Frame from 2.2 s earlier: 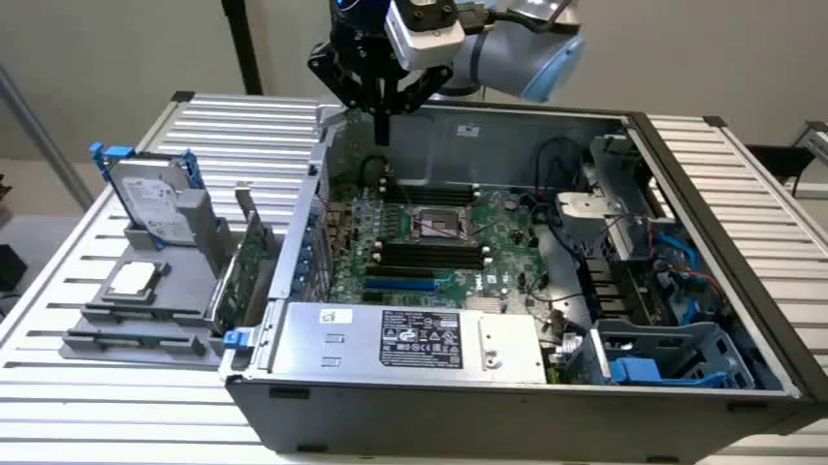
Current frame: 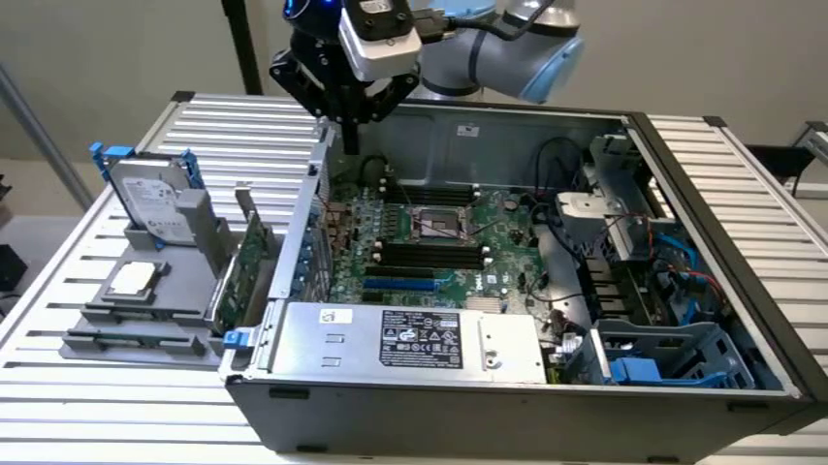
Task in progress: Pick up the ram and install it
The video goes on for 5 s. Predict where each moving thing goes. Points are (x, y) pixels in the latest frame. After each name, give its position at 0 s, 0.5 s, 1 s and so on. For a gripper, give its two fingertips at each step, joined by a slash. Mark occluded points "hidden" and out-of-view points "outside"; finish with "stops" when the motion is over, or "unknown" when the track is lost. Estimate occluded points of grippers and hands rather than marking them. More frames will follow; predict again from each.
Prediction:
gripper: (357, 148)/(356, 148) (334, 153)/(333, 153) (309, 158)/(308, 158) (284, 162)/(284, 161) (259, 165)/(258, 165) (233, 171)/(233, 171) (208, 179)/(207, 179) (184, 189)/(184, 189) (161, 200)/(161, 200) (139, 211)/(138, 211) (116, 221)/(115, 221)

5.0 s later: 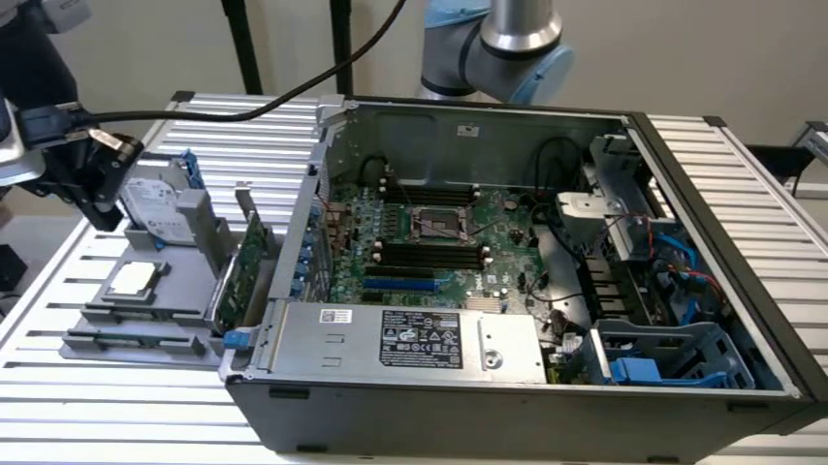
gripper: (116, 221)/(115, 221) (92, 231)/(91, 231) (78, 237)/(77, 237) (76, 238)/(75, 238) (76, 238)/(75, 238) (76, 238)/(75, 238) (77, 239)/(74, 238) (90, 239)/(61, 237) (96, 239)/(54, 236) stops

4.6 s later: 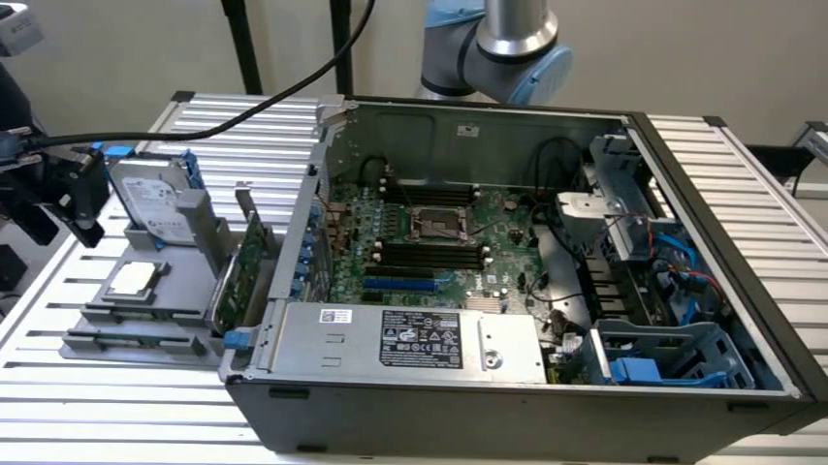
gripper: (96, 238)/(53, 236) (96, 237)/(51, 238) (97, 236)/(50, 240) (97, 236)/(49, 242) (97, 236)/(49, 245) (97, 236)/(49, 248) (97, 237)/(49, 251) (97, 238)/(49, 255) (96, 239)/(49, 258) (94, 242)/(47, 262) (97, 244)/(51, 266)

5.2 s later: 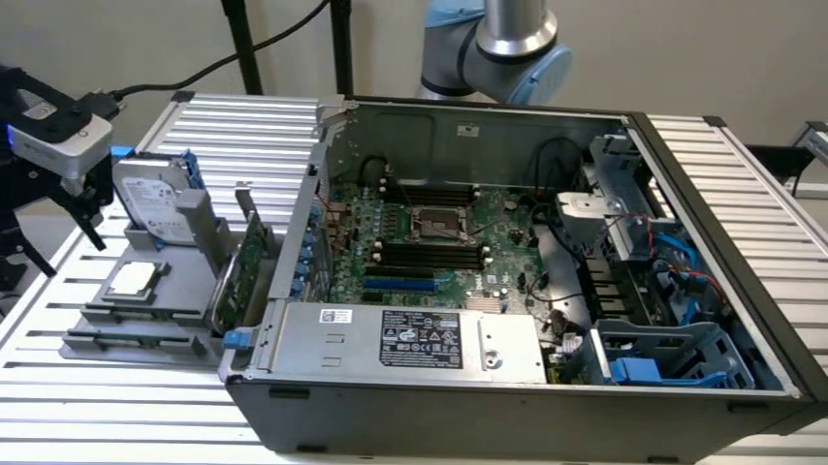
gripper: (98, 244)/(53, 268) (98, 246)/(56, 271) (99, 248)/(60, 274) (101, 250)/(64, 278) (102, 253)/(69, 282) (103, 256)/(74, 286) (105, 259)/(79, 290) (106, 263)/(84, 294) (107, 269)/(86, 301) (105, 278)/(85, 310) (105, 290)/(86, 322)

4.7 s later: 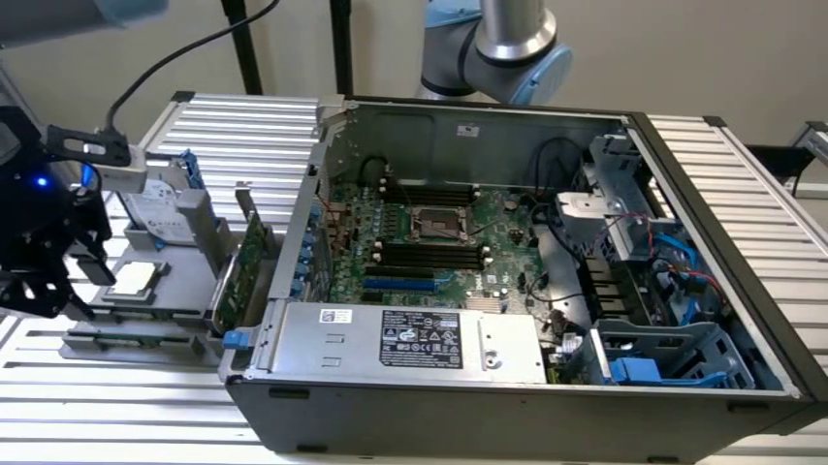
gripper: (105, 283)/(85, 316) (106, 292)/(87, 325) (111, 298)/(92, 330) (116, 303)/(98, 335) (121, 307)/(103, 339) (126, 312)/(107, 344) (131, 315)/(112, 346) (136, 316)/(118, 347) (140, 320)/(122, 350) (142, 324)/(125, 354) (142, 325)/(126, 355)

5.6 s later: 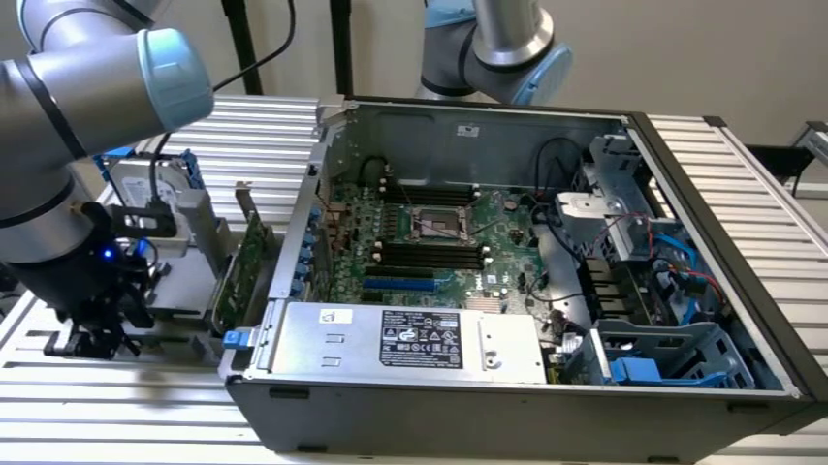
gripper: (143, 327)/(128, 356) (144, 330)/(133, 353) (143, 332)/(133, 353) (141, 335)/(133, 351) (140, 337)/(133, 350) stops

